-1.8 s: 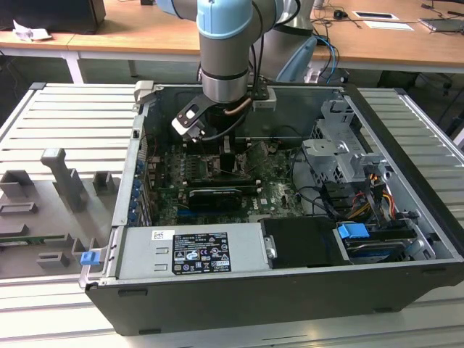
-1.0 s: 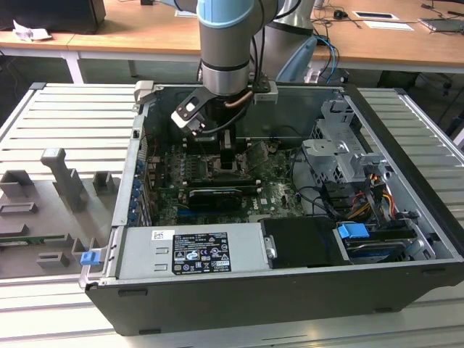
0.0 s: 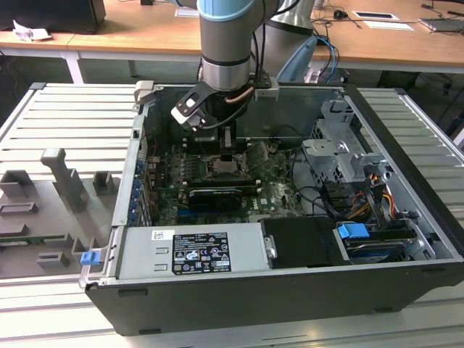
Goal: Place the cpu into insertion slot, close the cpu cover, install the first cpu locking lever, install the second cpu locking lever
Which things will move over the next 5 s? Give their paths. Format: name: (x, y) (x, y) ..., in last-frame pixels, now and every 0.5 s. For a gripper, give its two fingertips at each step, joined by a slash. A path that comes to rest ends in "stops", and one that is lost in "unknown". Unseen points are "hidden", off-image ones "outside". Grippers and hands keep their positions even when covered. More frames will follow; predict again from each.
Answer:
gripper: (226, 164)/(226, 163) (226, 163)/(226, 163) (226, 162)/(226, 162) (227, 161)/(227, 160) (229, 159)/(229, 159) (230, 148)/(230, 148) (231, 142)/(231, 142) (233, 142)/(233, 142) (238, 142)/(238, 142) (241, 142)/(241, 142) (244, 142)/(244, 142)

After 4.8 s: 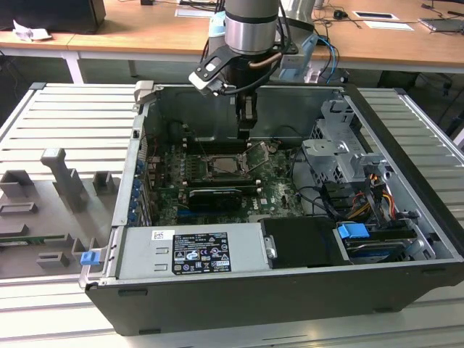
gripper: (243, 142)/(243, 142) (246, 142)/(246, 142) (248, 142)/(248, 142) (248, 142)/(248, 142) (248, 143)/(248, 143) (250, 144)/(250, 144) (252, 146)/(252, 145) (255, 147)/(255, 147) (259, 149)/(259, 148) (264, 149)/(264, 148) (266, 149)/(266, 149)

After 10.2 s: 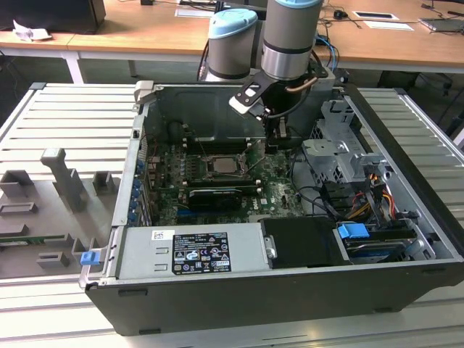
metal CPU socket cover: (253, 155) (253, 155) (253, 154) (253, 154) (252, 154) (252, 154) (250, 153) (248, 153) (246, 152) (241, 152) (234, 157)
gripper: (270, 156)/(270, 155) (269, 156)/(269, 155) (269, 156)/(269, 155) (268, 156)/(268, 156) (268, 156)/(268, 156) (267, 156)/(267, 156) (264, 156)/(264, 156) (261, 156)/(261, 156) (257, 156)/(257, 156) (253, 157)/(252, 156) (242, 157)/(242, 157)

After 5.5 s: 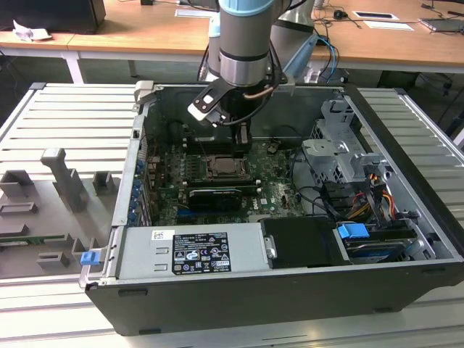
gripper: (237, 161)/(237, 160) (235, 161)/(235, 161) (230, 162)/(230, 162) (227, 162)/(227, 162) (224, 162)/(224, 162) (223, 161)/(223, 161) (223, 160)/(223, 160) (223, 159)/(223, 159) (223, 156)/(223, 156) (223, 154)/(223, 154) (223, 152)/(223, 152)

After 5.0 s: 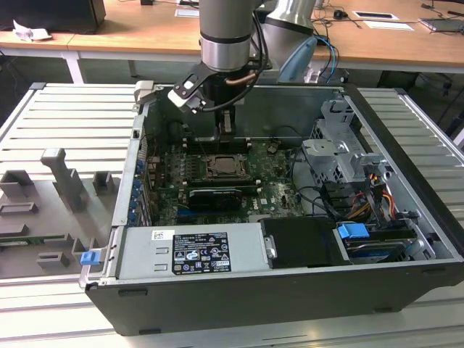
gripper: (223, 152)/(223, 152) (223, 150)/(223, 150) (224, 147)/(224, 147) (224, 145)/(224, 145) (224, 143)/(224, 142) (224, 140)/(224, 140) (224, 136)/(224, 136) (225, 133)/(225, 133) (225, 130)/(225, 130) stops

